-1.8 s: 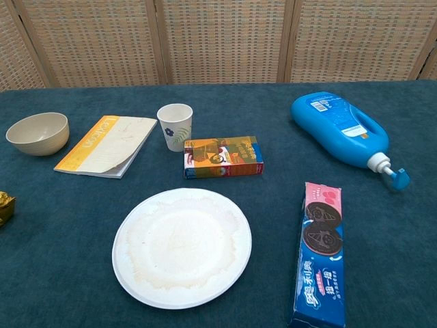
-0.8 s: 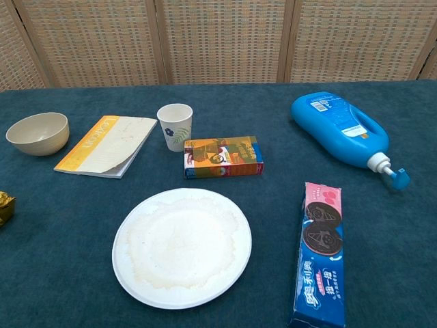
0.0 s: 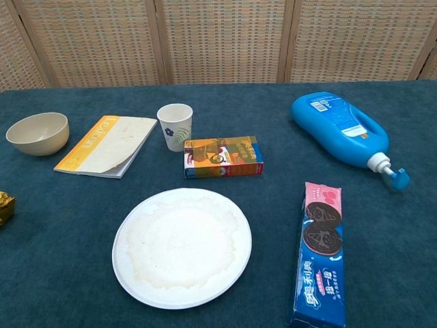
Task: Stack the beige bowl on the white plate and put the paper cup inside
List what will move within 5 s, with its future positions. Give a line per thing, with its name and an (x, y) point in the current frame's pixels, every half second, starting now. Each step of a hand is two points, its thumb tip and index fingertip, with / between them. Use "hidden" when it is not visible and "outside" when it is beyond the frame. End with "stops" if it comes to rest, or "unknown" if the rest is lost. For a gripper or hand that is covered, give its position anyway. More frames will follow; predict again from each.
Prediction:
beige bowl: (38, 134) (38, 134) (38, 134) (38, 134) (37, 135) (34, 134) (35, 117) (69, 120) (103, 144) (147, 179) (175, 206)
five-fingered robot hand: outside outside (0, 145)/(2, 126) (11, 149)/(18, 135) (20, 151)/(25, 140) (20, 145)/(21, 137) (19, 127)/(19, 119) (45, 133)/(47, 123) (72, 161)/(75, 153) (113, 196)/(117, 190) (141, 221)/(146, 215)

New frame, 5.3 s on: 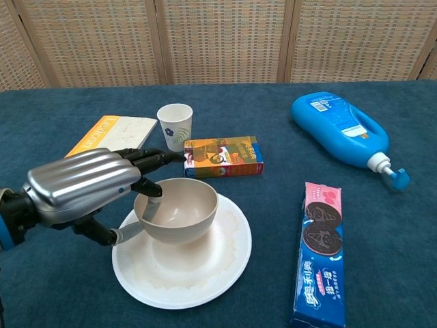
beige bowl: (176, 210) (178, 223) (173, 228) stops
floral paper cup: (175, 126) (175, 126) (175, 126) (175, 126) (175, 126) (175, 126) (176, 126) (176, 117) (168, 109) (143, 106) (131, 139)
five-fingered robot hand: (143, 225)/(147, 219) (142, 242)/(158, 223) (125, 222)/(156, 179) (107, 146)/(130, 107) (119, 117)/(134, 92) (144, 117)/(153, 103) (160, 127)/(167, 115) (171, 131)/(166, 123) (164, 125)/(161, 118) (134, 123)/(132, 114) (114, 158)/(114, 147)

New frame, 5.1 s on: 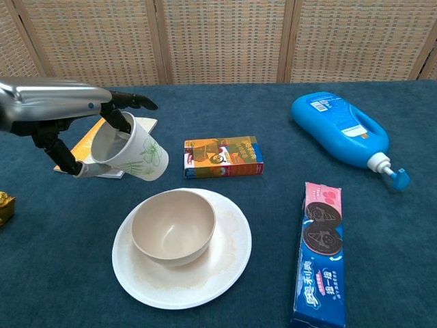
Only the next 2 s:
floral paper cup: (129, 147) (158, 171) (164, 194) (164, 210) (169, 221)
five-fingered robot hand: (111, 167)/(111, 156) (138, 193)/(138, 182) (144, 216)/(144, 207) (141, 226)/(146, 215) (141, 231)/(152, 217)

